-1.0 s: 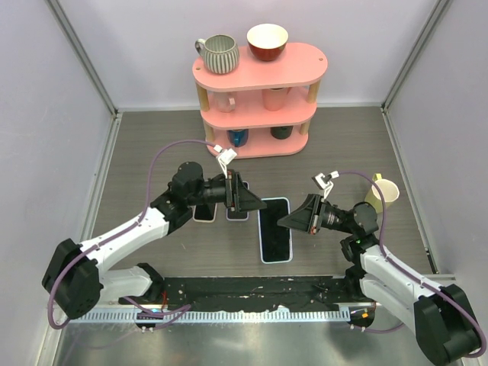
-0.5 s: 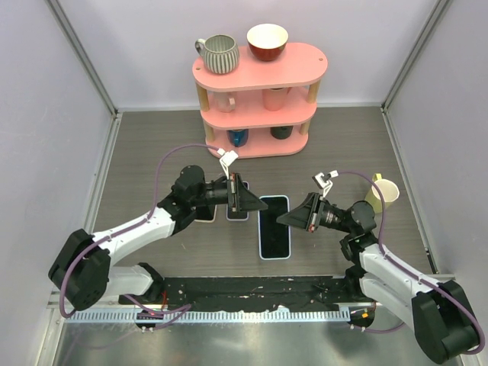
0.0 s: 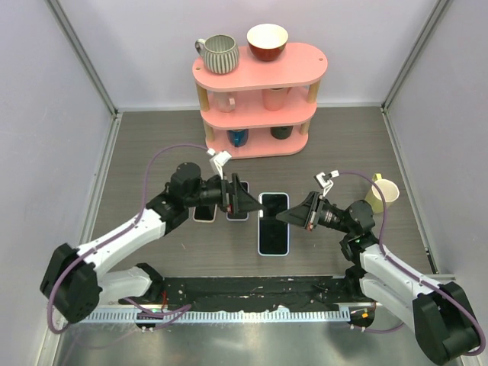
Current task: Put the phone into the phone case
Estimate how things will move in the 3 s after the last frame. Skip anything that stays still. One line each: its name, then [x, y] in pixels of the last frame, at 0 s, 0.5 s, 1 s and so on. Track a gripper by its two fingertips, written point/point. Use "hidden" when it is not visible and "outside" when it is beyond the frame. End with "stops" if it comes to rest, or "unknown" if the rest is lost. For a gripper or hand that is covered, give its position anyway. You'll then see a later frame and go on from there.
phone in light blue case: [274, 224] [271, 216] [268, 208] [267, 205] stops
robot's left gripper: [250, 201]/[262, 204] [229, 191]/[245, 199] [200, 191]/[222, 203] [198, 191]/[221, 203] [197, 191]/[220, 203] [195, 190]/[219, 201] [179, 185]/[204, 198]
robot's right gripper: [277, 215]/[277, 215] [275, 207]/[276, 207] [270, 201]/[272, 202] [266, 197]/[267, 198] [269, 193]/[274, 196] [279, 183]/[298, 189] [307, 182]/[329, 182]

